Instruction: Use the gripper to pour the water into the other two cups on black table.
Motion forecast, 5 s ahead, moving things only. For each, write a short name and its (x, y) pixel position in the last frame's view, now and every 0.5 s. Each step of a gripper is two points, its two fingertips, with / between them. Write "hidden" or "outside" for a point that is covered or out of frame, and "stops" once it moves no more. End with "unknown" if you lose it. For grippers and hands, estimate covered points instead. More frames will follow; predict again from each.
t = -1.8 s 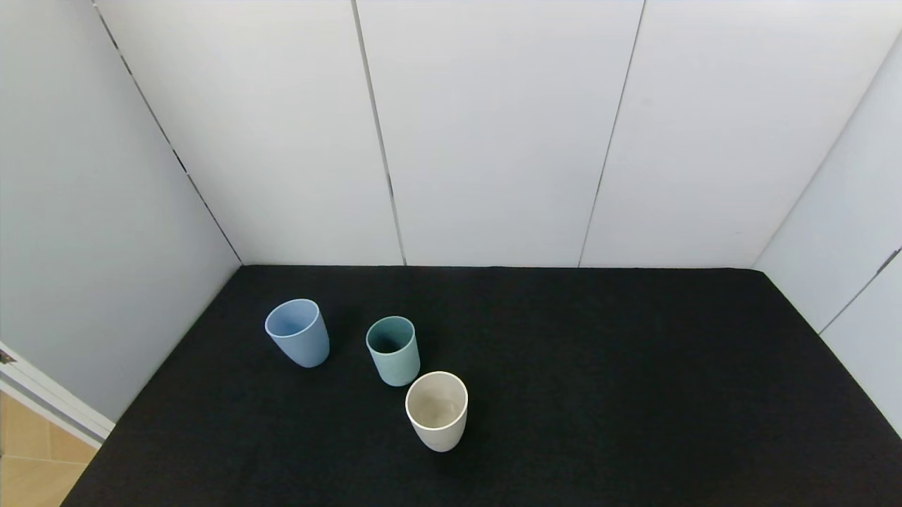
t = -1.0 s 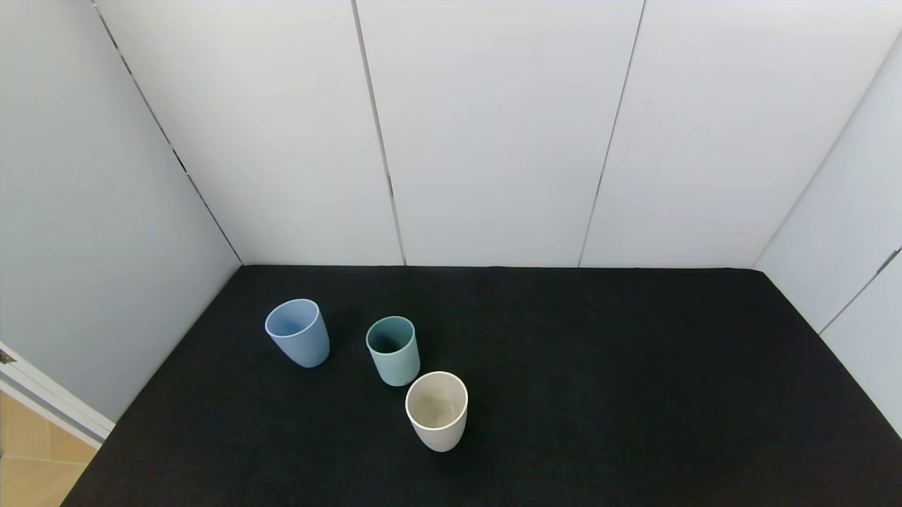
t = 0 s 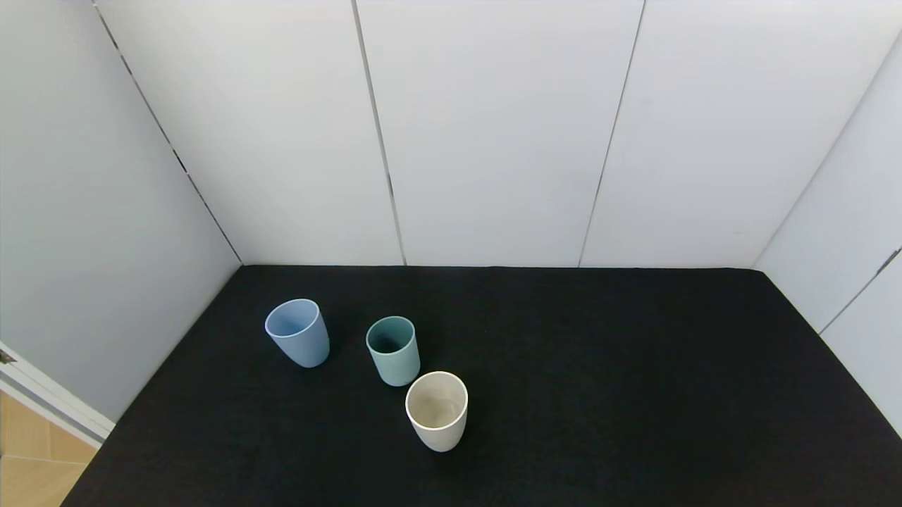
robot's left gripper: outside (118, 424)/(201, 467) (174, 395)/(249, 414) (204, 400)/(272, 411) (234, 391)/(296, 402) (256, 375)/(313, 386) (264, 354)/(320, 363) (274, 340)/(329, 349) (277, 329)/(331, 335) (278, 325)/(324, 331) (280, 326)/(319, 330)

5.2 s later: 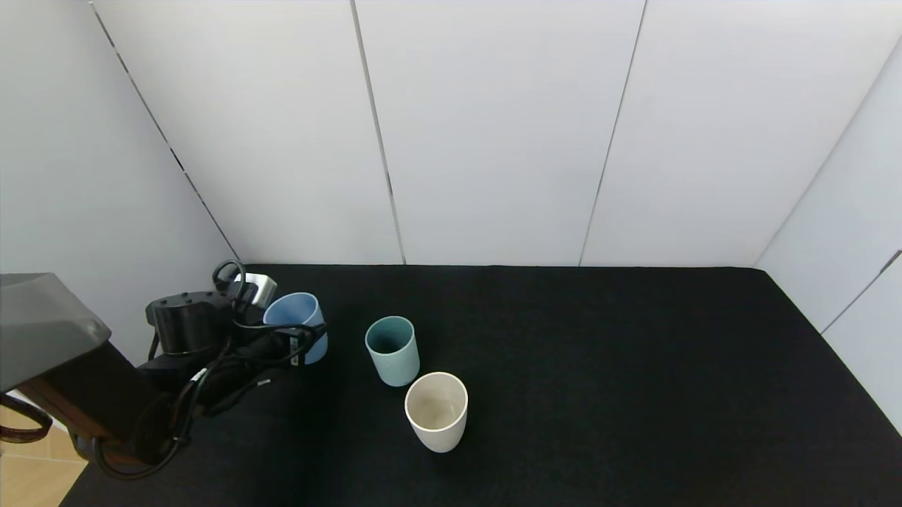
light blue cup: (297, 328) (289, 303) (291, 282) (307, 278) (316, 280) (330, 291) stops
robot's left gripper: (278, 323)/(317, 327) (267, 293)/(308, 302) (271, 263)/(310, 284) (287, 255)/(322, 285) (299, 257)/(327, 294) (314, 267)/(336, 309) (316, 268)/(334, 311) (319, 272)/(334, 317) (318, 272)/(331, 318) (319, 276)/(330, 323) (326, 278)/(334, 325)

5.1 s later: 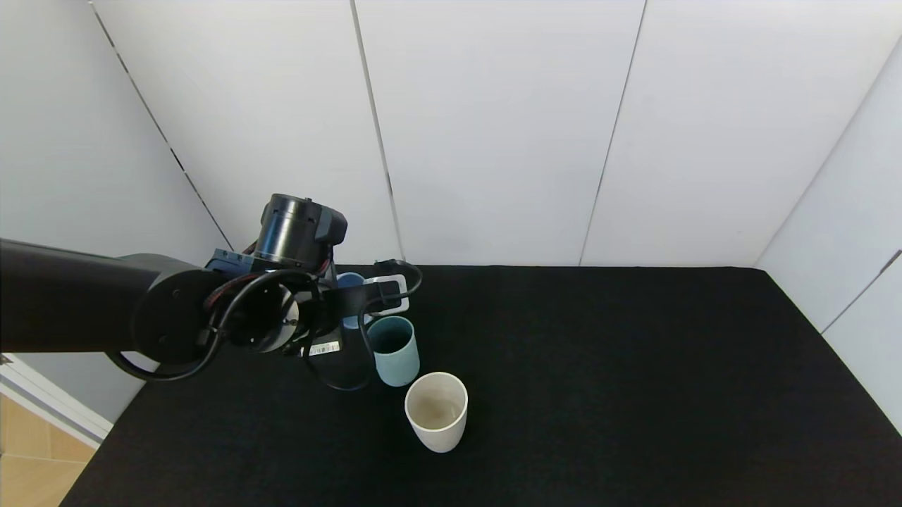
light blue cup: (333, 296) (334, 295) (336, 294) (339, 294) (349, 300) (363, 317) (375, 341) (383, 362) (377, 366) (378, 364) (372, 370)
robot's left gripper: (327, 279)/(335, 326) (327, 279)/(331, 326) (329, 277)/(333, 324) (330, 274)/(339, 320) (336, 276)/(349, 324) (359, 291)/(369, 343) (380, 308)/(384, 363) (387, 327)/(384, 384) (384, 335)/(375, 391) stops

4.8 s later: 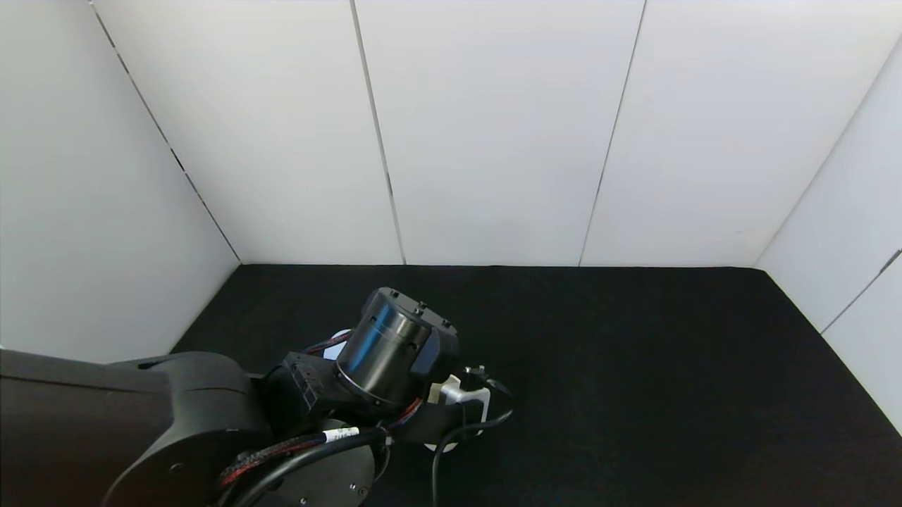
light blue cup: (378, 363) (363, 379) (296, 358) (254, 332) (268, 341) (298, 346) (316, 352) (321, 358) stops
robot's left gripper: (388, 333)/(379, 388) (360, 341)/(372, 400) (277, 331)/(319, 376) (224, 320)/(277, 334) (243, 326)/(293, 336) (274, 343)/(318, 348) (301, 345)/(341, 350) (302, 351)/(342, 357) (297, 351)/(347, 358) (288, 345)/(343, 352) (257, 336)/(321, 345)

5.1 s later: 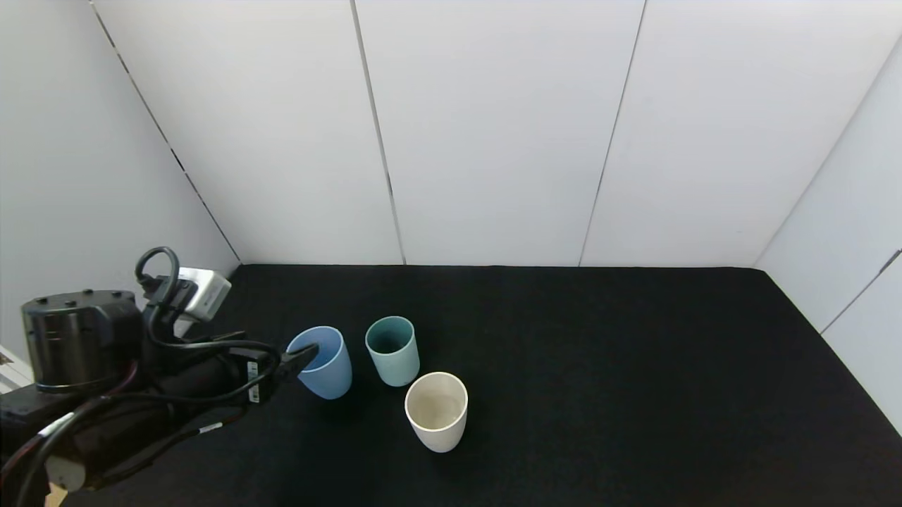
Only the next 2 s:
robot's left gripper: (242, 338)/(310, 348) (147, 367)/(235, 380) outside/(99, 490) outside outside

